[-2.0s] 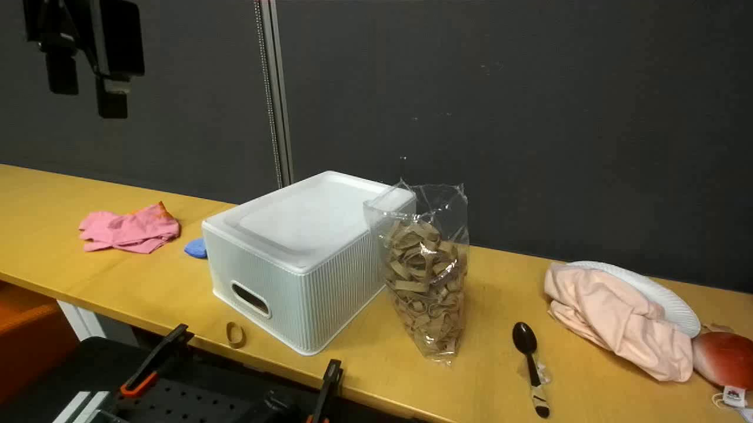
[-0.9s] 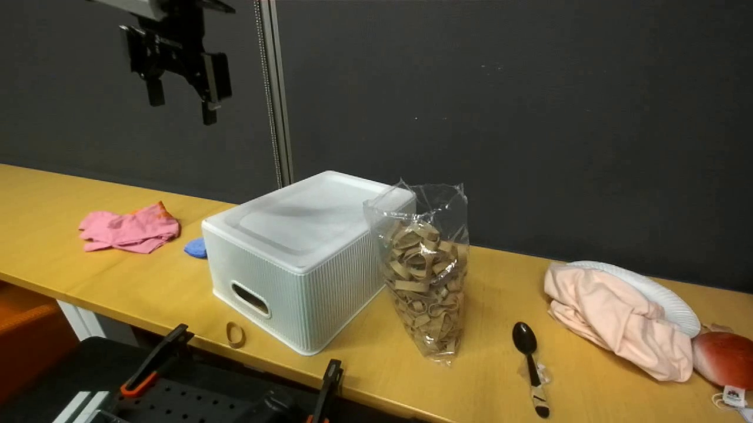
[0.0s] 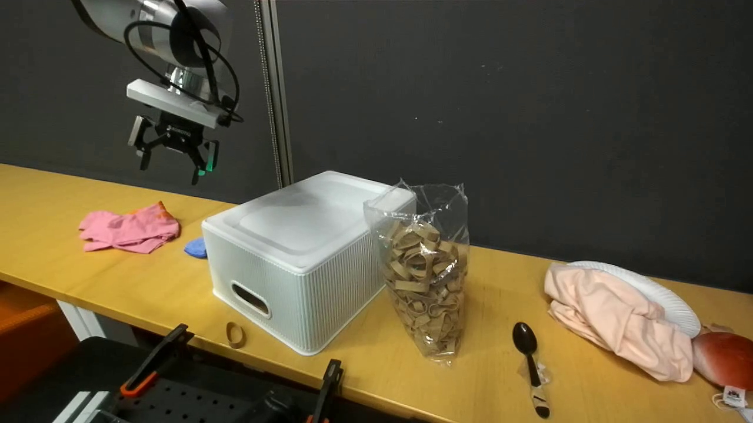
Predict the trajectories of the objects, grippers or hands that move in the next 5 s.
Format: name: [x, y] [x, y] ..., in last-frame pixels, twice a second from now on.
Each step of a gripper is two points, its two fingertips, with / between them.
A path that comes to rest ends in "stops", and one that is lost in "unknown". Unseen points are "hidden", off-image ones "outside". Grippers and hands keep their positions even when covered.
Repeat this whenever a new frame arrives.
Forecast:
pink and orange cloth: [131, 229] [131, 229] [131, 229] [131, 229] [131, 229] [130, 229] [128, 229] [127, 229] [138, 222] [179, 193] [219, 159]
gripper: [193, 184]/[147, 172] [193, 203]/[147, 198] [185, 212]/[140, 213] [198, 218]/[155, 222] [187, 232]/[146, 242] [178, 225]/[140, 237] [173, 226]/[137, 239] [164, 229]/[147, 235] [165, 224]/[160, 225] [186, 176]/[181, 177] [207, 129]/[202, 131]

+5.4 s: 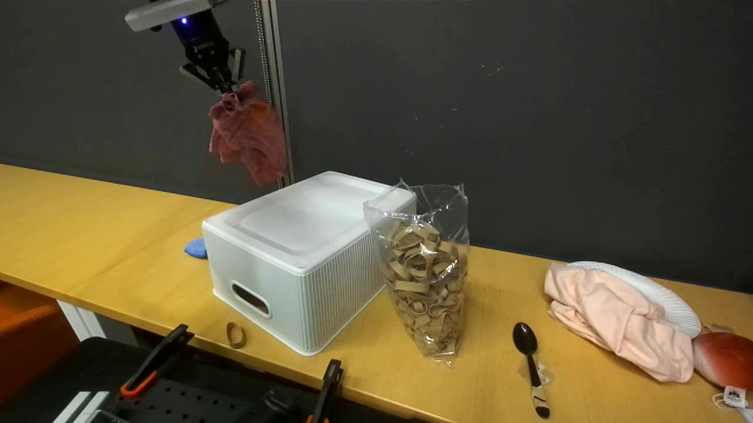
pink and orange cloth: [251, 132] [293, 102] [390, 105] [454, 159] [506, 219] [529, 257] [546, 296] [534, 345] [533, 355] stops
gripper: [239, 103]/[234, 104] [278, 65]/[273, 67] [378, 58]/[371, 61] [479, 114]/[470, 114] [511, 184]/[503, 181] [528, 220]/[521, 216] [549, 266]/[541, 261] [552, 295]/[524, 277] [570, 269]/[510, 236] [475, 141]/[422, 126] [322, 91]/[273, 82]

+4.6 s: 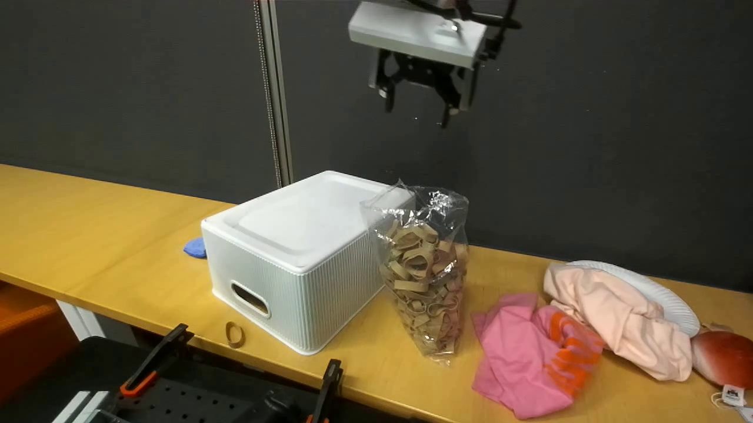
gripper: [444, 126]/[392, 112] [292, 86]/[242, 77] [202, 109]/[151, 100] [230, 149]/[188, 145] [216, 170]/[173, 167] [218, 171]/[176, 175] [220, 196]/[179, 203] [219, 223]/[177, 230] [224, 236]/[185, 242] [221, 244]/[182, 250] [214, 247]/[195, 250]

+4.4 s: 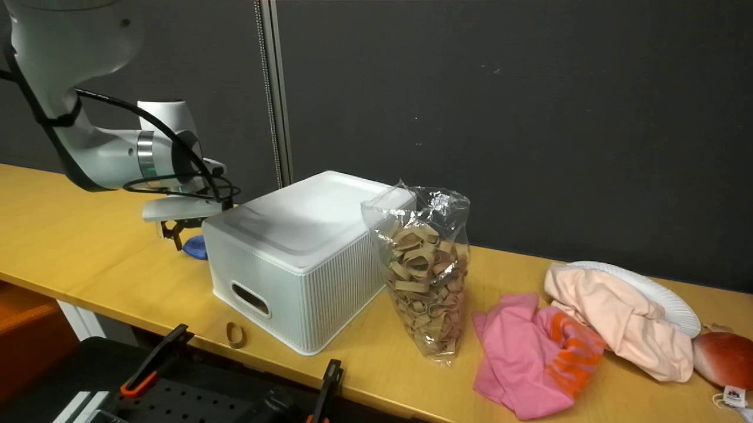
blue sponge: [202, 247] [204, 235] [205, 223] [209, 196] [218, 140] [237, 143] [257, 182] [269, 206] [279, 224] stops
gripper: [221, 243]/[182, 249] [216, 247]/[193, 250] [206, 242]/[199, 243] [212, 204]/[207, 205] [225, 153]/[220, 153] [246, 157]/[240, 157] [267, 201]/[261, 201] [277, 217]/[269, 216] [290, 215]/[260, 210] [294, 206]/[253, 199] [294, 207]/[253, 201]

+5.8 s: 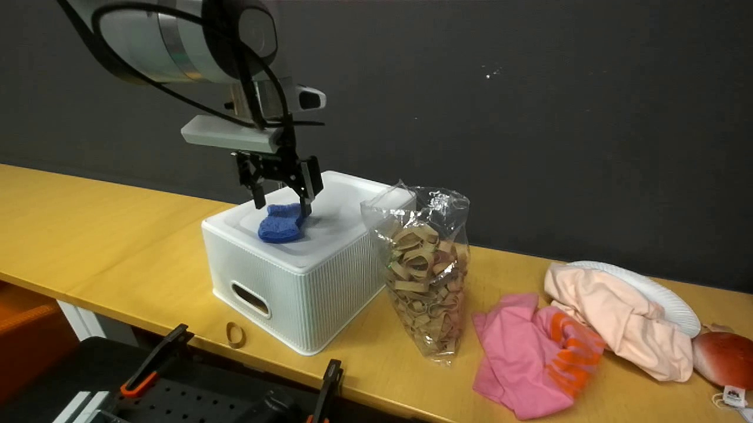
blue sponge: [281, 224] [281, 224] [279, 224] [281, 221] [282, 219] [275, 218] [276, 218] [301, 215] [310, 206] [297, 203] [330, 207]
gripper: [306, 214]/[264, 208] [304, 228]/[261, 221] [298, 233]/[267, 228] [293, 225]/[273, 222] [290, 222]/[276, 220] [276, 221]/[263, 219] [278, 220]/[265, 219] [314, 220]/[302, 218] [313, 206]/[301, 204] [299, 204]/[288, 203] [341, 212]/[329, 210]

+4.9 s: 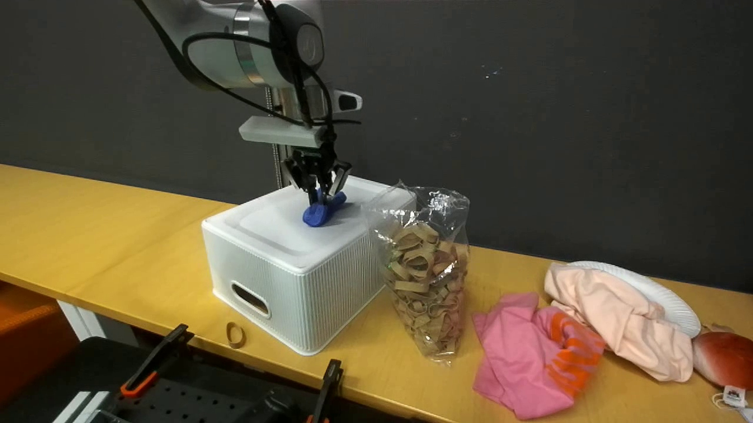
blue sponge: [324, 208] [342, 205] [309, 197] [332, 194] [335, 193] [328, 194] [304, 200] [292, 215] [307, 218] [352, 199] [412, 170]
gripper: [327, 211]/[316, 209] [348, 208]/[337, 206] [314, 200]/[303, 198] [329, 196]/[318, 195] [360, 195]/[350, 193] [341, 196]/[330, 194] [308, 198]/[297, 197] [289, 219]/[277, 217] [320, 220]/[308, 217] [334, 206]/[322, 204] [403, 169]/[391, 169]

